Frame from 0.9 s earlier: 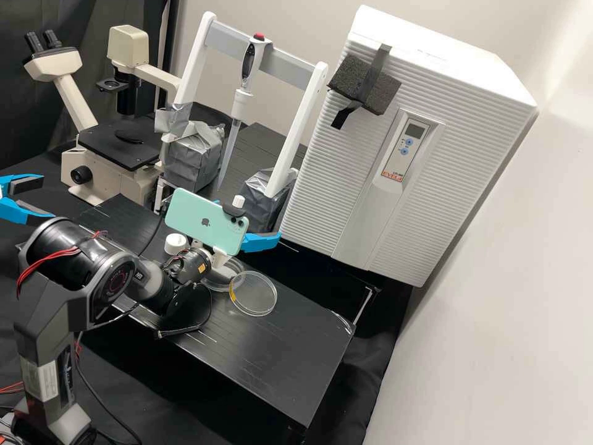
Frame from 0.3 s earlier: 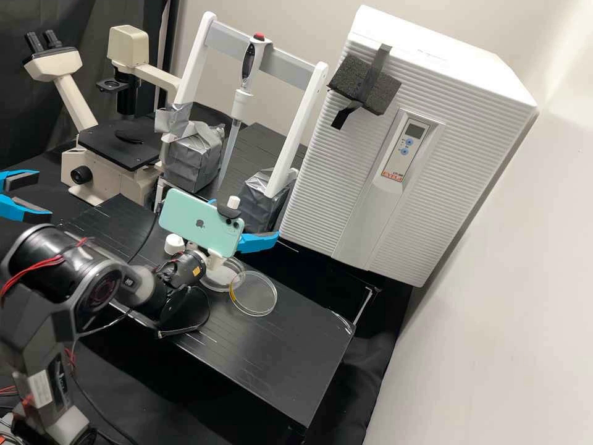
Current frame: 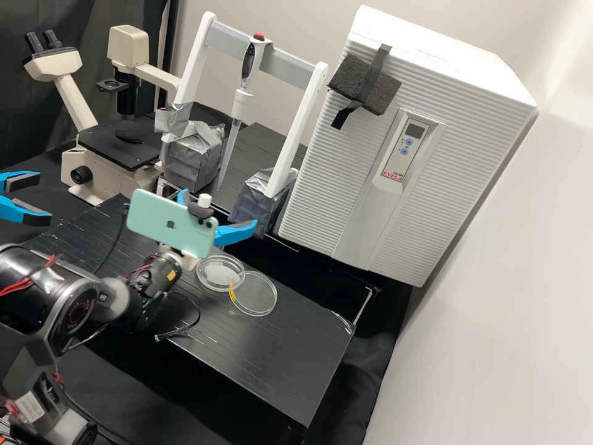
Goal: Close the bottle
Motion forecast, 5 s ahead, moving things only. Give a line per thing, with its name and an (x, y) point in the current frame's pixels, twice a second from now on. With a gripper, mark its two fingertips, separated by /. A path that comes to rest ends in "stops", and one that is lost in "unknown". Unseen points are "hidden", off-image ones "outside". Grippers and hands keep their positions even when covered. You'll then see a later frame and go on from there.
robot's right gripper: (259, 227)/(182, 192) (211, 235)/(123, 208) (211, 243)/(126, 216) (184, 228)/(161, 221) (185, 231)/(162, 224) (186, 232)/(163, 225) (186, 233)/(163, 225) (211, 210)/(190, 201) (228, 207)/(209, 198) stops

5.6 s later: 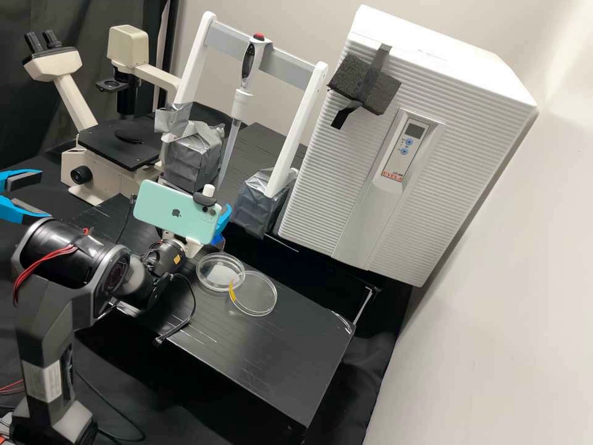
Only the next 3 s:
robot's right gripper: (229, 205)/(209, 196) (231, 206)/(211, 198) (233, 207)/(213, 199) (228, 209)/(209, 201) (226, 212)/(206, 204) (247, 227)/(173, 197) (245, 227)/(170, 197)

